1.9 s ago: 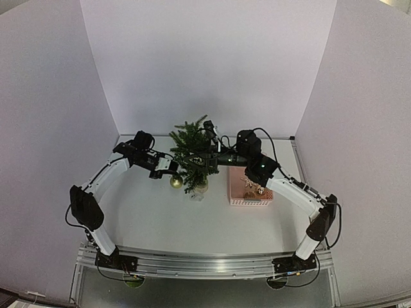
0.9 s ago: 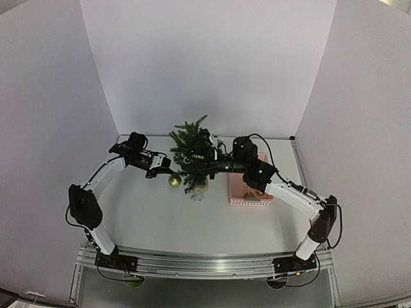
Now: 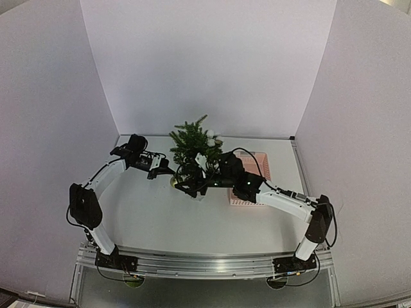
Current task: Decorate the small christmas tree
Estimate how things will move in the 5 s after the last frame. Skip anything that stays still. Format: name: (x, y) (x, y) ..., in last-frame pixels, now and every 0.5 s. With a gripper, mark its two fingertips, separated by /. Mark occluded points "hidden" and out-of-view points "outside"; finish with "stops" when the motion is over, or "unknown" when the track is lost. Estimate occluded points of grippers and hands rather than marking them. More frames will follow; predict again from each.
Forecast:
small christmas tree: (195, 156) (195, 156) (195, 156) (195, 156) (195, 155) (196, 155) (199, 157) (202, 159) stops
matte gold ball ornament: (177, 182) (179, 180) (178, 184) (177, 188) (176, 188) (178, 186) (197, 181) (216, 176) (234, 172) (232, 175) (230, 177)
left gripper: (176, 173)/(175, 174) (177, 171)/(176, 173) (179, 174)/(178, 176) (178, 172)/(176, 179) (176, 165)/(173, 177) (173, 156)/(172, 174) (176, 157)/(176, 175) (179, 159)/(179, 176) (181, 160)/(182, 176) (183, 159)/(183, 172) (184, 158)/(184, 167)
right gripper: (175, 185)/(175, 187) (173, 186)/(173, 188) (173, 186)/(173, 188) (173, 186)/(173, 188) (183, 177)/(183, 179) (198, 165)/(198, 167) (205, 159)/(205, 161) (211, 152)/(212, 155) (218, 148)/(218, 150) (221, 149)/(222, 151) (225, 149)/(225, 152)

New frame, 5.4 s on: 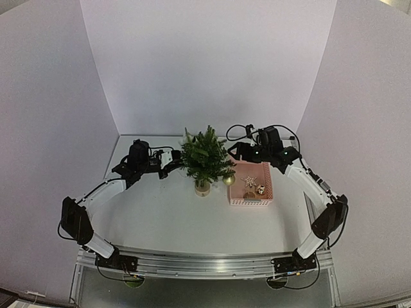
matte gold ball ornament: (229, 179) (227, 183) (228, 184) (226, 189) (215, 199) (209, 200) (203, 202) (200, 204) (202, 203) (204, 203) (206, 203)
left gripper: (186, 158)/(184, 164) (180, 149)/(180, 154) (177, 161)/(177, 169) (178, 177)/(178, 187) (183, 177)/(183, 187) (182, 171)/(182, 180) (181, 165)/(181, 172) (180, 160)/(180, 166) (178, 162)/(178, 173) (174, 166)/(174, 179) (174, 170)/(174, 181)
right gripper: (227, 150)/(228, 152) (227, 150)/(228, 152) (225, 143)/(225, 145) (221, 140)/(222, 144) (218, 149)/(220, 158) (218, 154)/(220, 163) (219, 158)/(221, 168) (220, 162)/(222, 171) (223, 159)/(224, 166) (225, 157)/(226, 161) (226, 156)/(227, 158)

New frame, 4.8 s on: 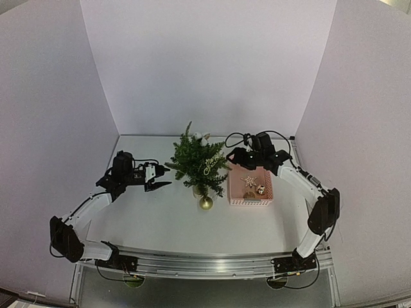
matte gold ball ornament: (206, 203) (205, 204) (202, 205) (190, 205) (172, 199) (175, 199) (175, 200) (178, 201) (182, 202) (181, 202) (177, 201)
left gripper: (171, 169)/(172, 182) (178, 172)/(177, 180) (183, 172)/(180, 176) (175, 163)/(174, 166) (172, 159)/(172, 161) (174, 160)/(173, 162) (171, 156)/(172, 167) (165, 159)/(169, 171) (159, 163)/(166, 175) (159, 161)/(166, 173) (159, 160)/(166, 171)
right gripper: (226, 156)/(227, 158) (227, 155)/(228, 157) (228, 155)/(229, 156) (229, 154)/(229, 156) (229, 154)/(229, 156) (229, 154)/(229, 156) (240, 160)/(241, 161) (246, 172)/(253, 173) (251, 186)/(266, 186) (254, 189)/(267, 189) (253, 189)/(267, 189)

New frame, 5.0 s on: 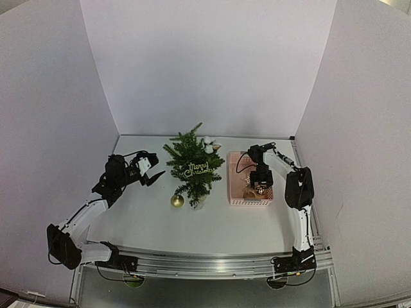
shiny gold ball ornament: (261, 190) (261, 190) (258, 179) (246, 156) (239, 156) (222, 166) (202, 167) (196, 164) stops
left gripper: (159, 160)/(166, 171) (159, 160)/(166, 170) (158, 160)/(166, 171) (156, 163)/(165, 175) (156, 163)/(165, 175) (159, 151)/(167, 166) (172, 142)/(176, 160) (182, 144)/(184, 160) (186, 143)/(186, 156) (186, 147)/(186, 158) (187, 151)/(186, 159)
right gripper: (253, 189)/(267, 189) (255, 190)/(266, 189) (253, 178)/(262, 178) (243, 152)/(246, 155) (236, 151)/(238, 154) (221, 161)/(223, 164) (202, 163)/(203, 166) (194, 160)/(196, 164) stops

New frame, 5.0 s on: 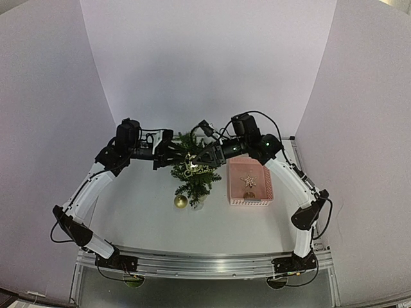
shiny gold ball ornament: (194, 164) (194, 164) (194, 164) (194, 165) (193, 165) (193, 167) (190, 169) (171, 168) (149, 156) (156, 152) (155, 156)
left gripper: (187, 151)/(186, 159) (184, 152)/(184, 160) (188, 153)/(187, 159) (189, 156)/(188, 159) (189, 157)/(188, 158) (186, 155)/(186, 156) (181, 152)/(180, 154) (166, 150)/(166, 152) (155, 145)/(155, 147) (160, 142)/(160, 144) (161, 140)/(161, 142)

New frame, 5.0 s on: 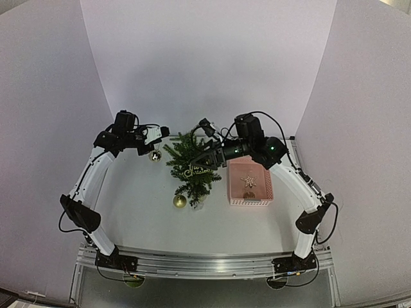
shiny gold ball ornament: (155, 155) (157, 159) (160, 160) (162, 160) (162, 160) (163, 159) (164, 159) (163, 161) (165, 161) stops
left gripper: (161, 140)/(161, 142) (162, 142)/(162, 144) (162, 142)/(162, 144) (163, 142)/(163, 144) (164, 142)/(164, 144) (165, 144)/(165, 146) (166, 145)/(166, 147) (164, 147)/(164, 148) (164, 147)/(164, 149) (165, 147)/(165, 149) (168, 148)/(168, 150)

